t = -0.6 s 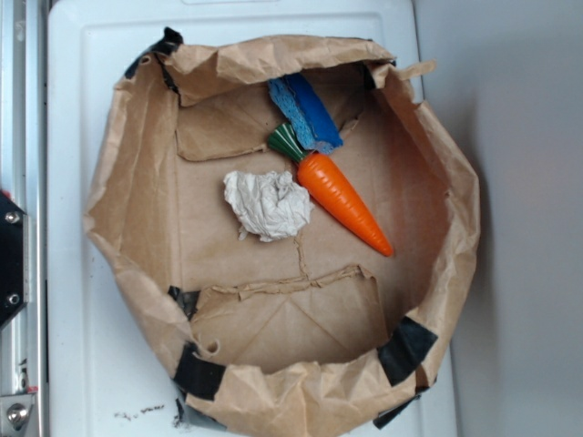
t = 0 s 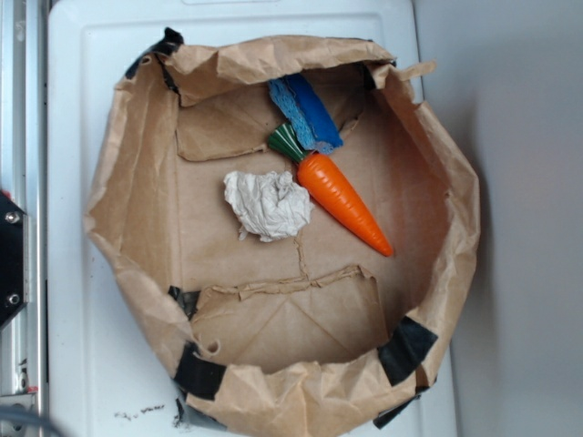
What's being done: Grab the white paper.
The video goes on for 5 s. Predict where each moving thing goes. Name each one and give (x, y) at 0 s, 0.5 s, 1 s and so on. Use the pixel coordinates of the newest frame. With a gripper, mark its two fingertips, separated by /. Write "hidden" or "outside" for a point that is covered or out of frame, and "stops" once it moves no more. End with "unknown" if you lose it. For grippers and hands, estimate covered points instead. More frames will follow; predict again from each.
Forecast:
black robot gripper: outside outside (223, 205)/(217, 387) (249, 192)/(242, 369) (262, 155)/(259, 315) (264, 128)/(267, 270) (255, 156)/(264, 280) (246, 184)/(260, 289) (244, 180)/(257, 290) (244, 168)/(254, 287) (272, 155)/(278, 278)

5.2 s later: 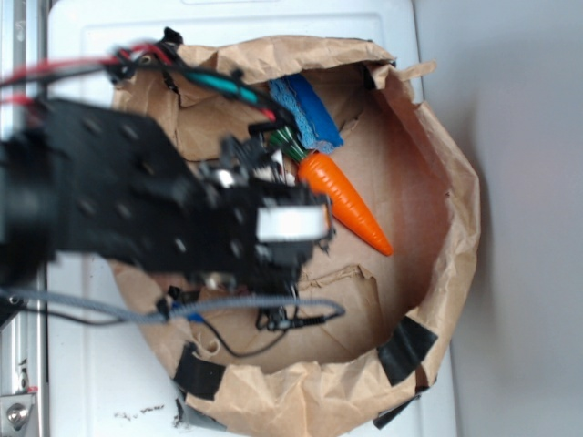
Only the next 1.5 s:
crumpled white paper: hidden (270, 221) (264, 236) hidden
black robot gripper: (281, 162)/(287, 282) (289, 182)/(294, 291) (281, 208)/(285, 291) (251, 217)/(253, 290)

